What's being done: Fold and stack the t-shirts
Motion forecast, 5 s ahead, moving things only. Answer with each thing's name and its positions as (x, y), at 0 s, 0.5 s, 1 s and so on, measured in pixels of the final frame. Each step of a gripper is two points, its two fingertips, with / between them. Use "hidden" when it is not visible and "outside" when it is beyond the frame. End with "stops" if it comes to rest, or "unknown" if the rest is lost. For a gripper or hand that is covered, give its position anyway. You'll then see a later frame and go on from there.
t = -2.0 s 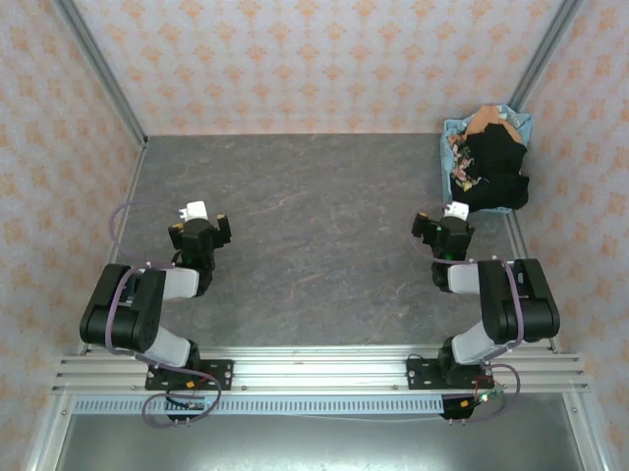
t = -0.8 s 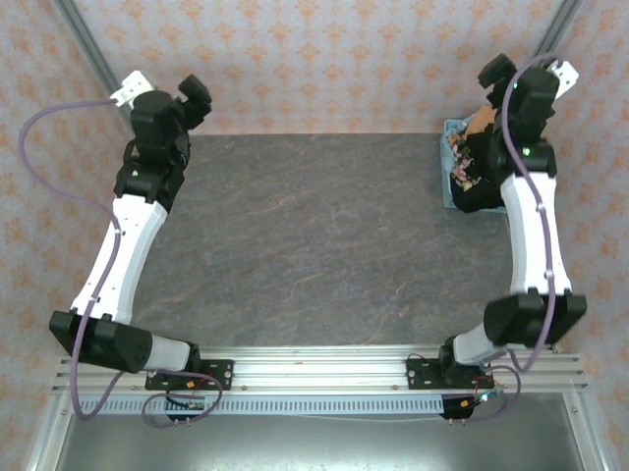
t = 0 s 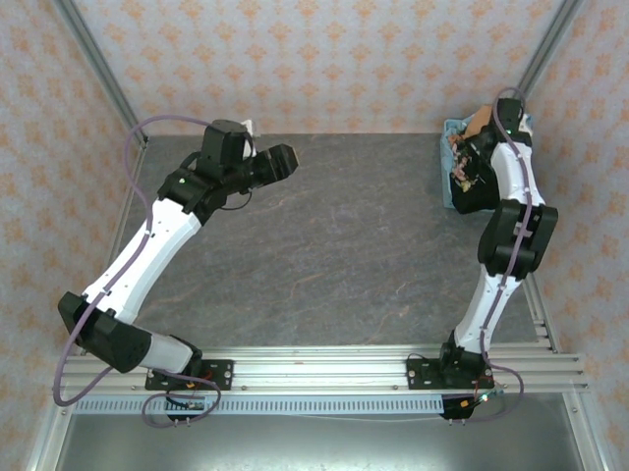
black t-shirt with floral print: (486, 171) (408, 185) (341, 198) (318, 206) (294, 215) (280, 220) (278, 220) (275, 216) (307, 190) (297, 198) (289, 231)
robot's left gripper: (269, 167)/(293, 158) (244, 175)/(271, 166) (196, 188)/(227, 175) (256, 235)/(284, 227) (311, 224)/(330, 213) (315, 222)/(329, 213) (309, 220)/(309, 220) (258, 208)/(258, 208) (219, 138)/(219, 138) (193, 154)/(193, 154) (191, 185)/(191, 185)
robot's right gripper: (487, 150)/(488, 151) (459, 49)/(461, 50) (255, 167)/(272, 170) (343, 167)/(360, 177) (374, 186)/(388, 197) (373, 188)/(388, 198) (364, 182)/(376, 191) (373, 188)/(373, 188) (412, 122)/(412, 122) (431, 144)/(431, 144) (431, 178)/(431, 178)

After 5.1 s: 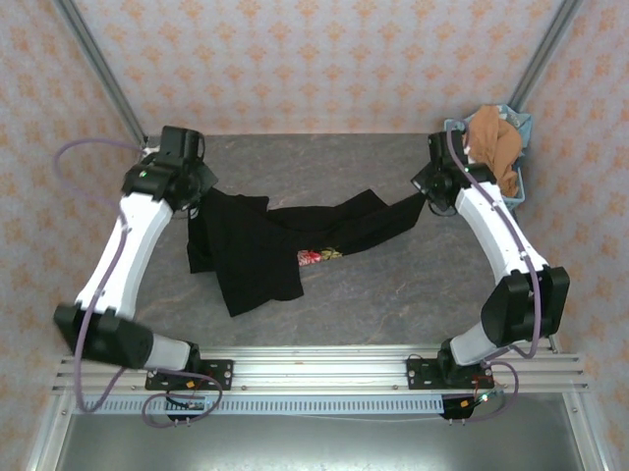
black t-shirt with floral print: (287, 238) (285, 239) (285, 239) (289, 236) (293, 234) (299, 249) (297, 250) (294, 242) (287, 231) (274, 217) (269, 187)
robot's left gripper: (197, 184)/(197, 184) (192, 226)/(209, 216) (221, 296)/(240, 280) (233, 278)/(233, 278) (177, 233)/(177, 233) (172, 257)/(172, 257) (174, 264)/(174, 264) (179, 259)/(179, 259) (172, 169)/(172, 169) (43, 118)/(43, 118) (122, 57)/(122, 57)
robot's right gripper: (429, 187)/(429, 187) (423, 223)/(423, 223) (422, 231)/(422, 231) (423, 232)/(423, 232) (431, 230)/(431, 230) (421, 284)/(434, 300) (398, 284)/(410, 300) (401, 285)/(401, 285) (403, 150)/(403, 150) (447, 110)/(447, 110) (391, 89)/(391, 89)

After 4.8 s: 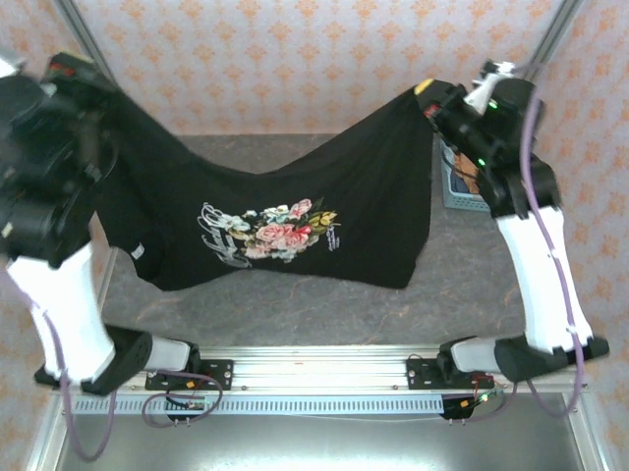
black t-shirt with floral print: (265, 208) (273, 155) (285, 85) (298, 170) (309, 237) (309, 237) (309, 234) (309, 238) (308, 239) (306, 229) (305, 223)
robot's left gripper: (73, 58)/(73, 58) (119, 31)/(119, 31) (113, 66)/(113, 66) (213, 284)/(213, 284) (217, 293)/(217, 293) (201, 298)/(201, 298) (178, 295)/(178, 295) (183, 308)/(183, 308) (186, 308)/(186, 308) (197, 269)/(197, 269) (203, 238)/(203, 238)
robot's right gripper: (421, 88)/(421, 88) (398, 37)/(398, 37) (444, 34)/(444, 34) (418, 242)/(418, 242) (434, 288)/(434, 288) (433, 306)/(433, 306) (434, 303)/(434, 303) (436, 312)/(436, 312) (438, 315)/(438, 315) (441, 293)/(441, 293) (437, 284)/(437, 284)

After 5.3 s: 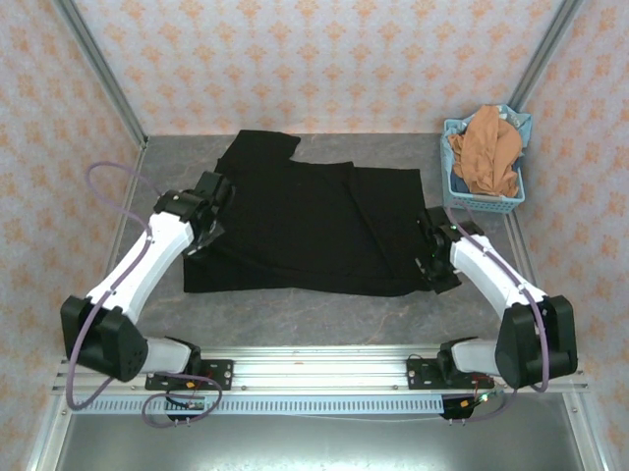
black t-shirt with floral print: (305, 222) (291, 219) (277, 216) (282, 216) (302, 220) (308, 225) (309, 242) (309, 246) (308, 240) (307, 232) (307, 225)
robot's left gripper: (194, 238)/(194, 238) (213, 221)/(213, 221) (213, 225)/(213, 225) (201, 228)/(201, 228) (219, 228)/(219, 228) (194, 256)/(194, 256) (180, 318)/(180, 318) (178, 324)/(178, 324) (186, 279)/(186, 279) (198, 244)/(198, 244) (201, 227)/(201, 227)
robot's right gripper: (432, 282)/(432, 282) (414, 267)/(414, 267) (394, 242)/(394, 242) (384, 235)/(384, 235) (418, 257)/(418, 257) (434, 277)/(434, 277) (440, 323)/(440, 323) (444, 323)/(444, 323) (444, 314)/(444, 314) (441, 287)/(441, 287) (439, 274)/(439, 274)

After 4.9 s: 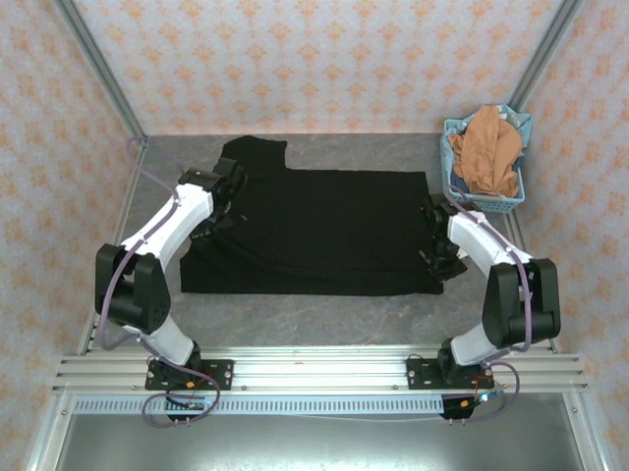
robot's left gripper: (201, 231)/(201, 231) (201, 223)/(201, 223) (195, 220)/(219, 211) (222, 262)/(239, 248) (225, 275)/(238, 263) (237, 268)/(237, 268) (251, 226)/(251, 226) (278, 209)/(278, 209) (283, 210)/(283, 210) (291, 215)/(291, 215) (270, 210)/(291, 207)
robot's right gripper: (440, 276)/(440, 276) (437, 267)/(437, 267) (431, 247)/(444, 264) (421, 253)/(426, 263) (423, 251)/(425, 256) (423, 251)/(425, 256) (424, 247)/(427, 252) (425, 247)/(427, 252) (425, 249)/(427, 254) (425, 251)/(427, 256) (421, 245)/(427, 261)

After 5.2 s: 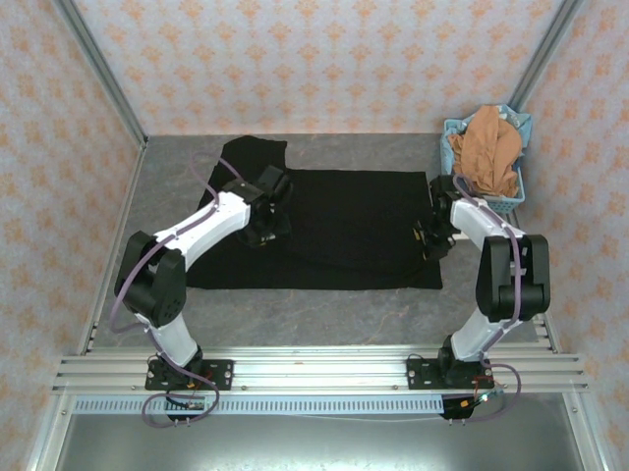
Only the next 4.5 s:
black t-shirt with floral print: (307, 223) (307, 223) (307, 223) (307, 223) (307, 222) (308, 221) (308, 221) (308, 221) (310, 219) (311, 236)
robot's left gripper: (264, 239)/(283, 234) (241, 257)/(252, 253) (233, 259)/(237, 257) (229, 259)/(230, 259) (228, 255)/(228, 255) (226, 245)/(230, 243) (189, 272)/(204, 262) (193, 287)/(204, 277) (193, 272)/(193, 271) (190, 293)/(192, 290)
robot's right gripper: (420, 239)/(426, 255) (422, 244)/(428, 257) (429, 253)/(429, 253) (444, 250)/(444, 250) (442, 240)/(442, 240) (442, 246)/(442, 247) (444, 249)/(454, 268) (431, 276)/(439, 291) (445, 274)/(445, 274) (445, 303)/(447, 306)

